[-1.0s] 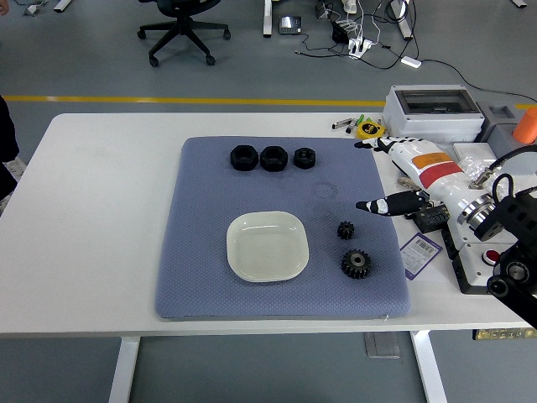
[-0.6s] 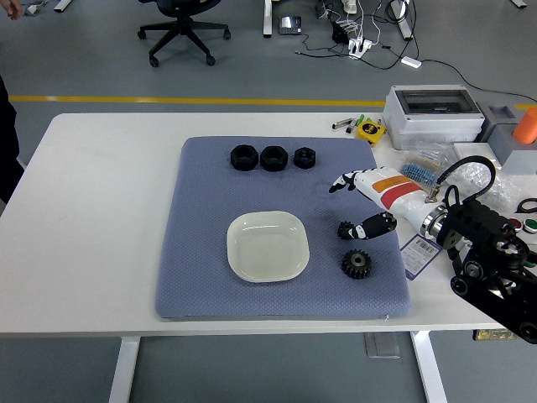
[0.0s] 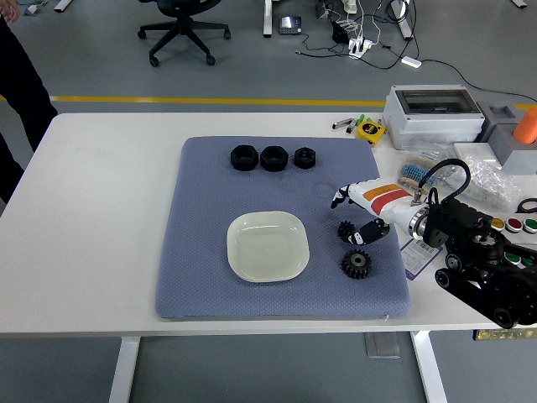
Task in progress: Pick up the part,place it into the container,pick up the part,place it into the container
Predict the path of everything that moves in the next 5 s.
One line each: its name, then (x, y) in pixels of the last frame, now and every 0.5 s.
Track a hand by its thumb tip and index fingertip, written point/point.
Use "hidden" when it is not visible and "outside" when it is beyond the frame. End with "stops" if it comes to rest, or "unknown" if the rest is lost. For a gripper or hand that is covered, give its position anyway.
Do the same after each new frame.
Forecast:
small black gear: (346, 230) (347, 230) (346, 229) (343, 231) (342, 224) (325, 209) (263, 233) (294, 250) stops
white five-fingered robot hand: (344, 238)/(331, 207) (347, 238)/(341, 211) (347, 236)/(345, 221) (347, 238)/(343, 223) (344, 231)/(343, 217) (325, 216)/(327, 201) (264, 240)/(264, 224) (274, 256)/(256, 195) (336, 264)/(322, 213) (353, 279)/(346, 240) (357, 276)/(355, 248)

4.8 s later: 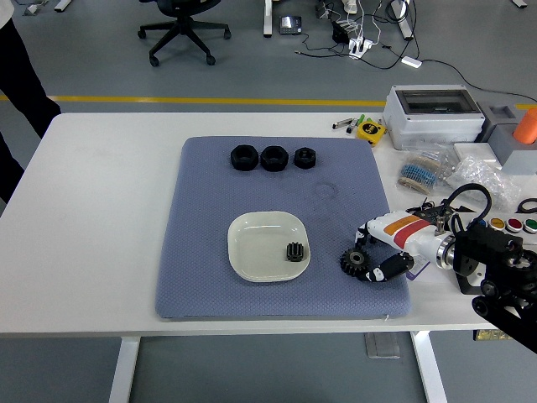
small black gear: (294, 252) (294, 252) (294, 252) (294, 252) (294, 252) (293, 253) (287, 260) (292, 263) stops
large black gear: (355, 262) (350, 262) (340, 250) (321, 240) (271, 236) (249, 244) (251, 260) (266, 264) stops
white five-fingered robot hand: (358, 277)/(357, 248) (354, 275)/(352, 248) (346, 263)/(340, 236) (329, 252)/(320, 225) (282, 249)/(268, 221) (258, 253)/(242, 221) (258, 259)/(236, 203) (262, 257)/(243, 201) (272, 247)/(262, 193) (331, 187)/(320, 146) (397, 179)/(376, 143)

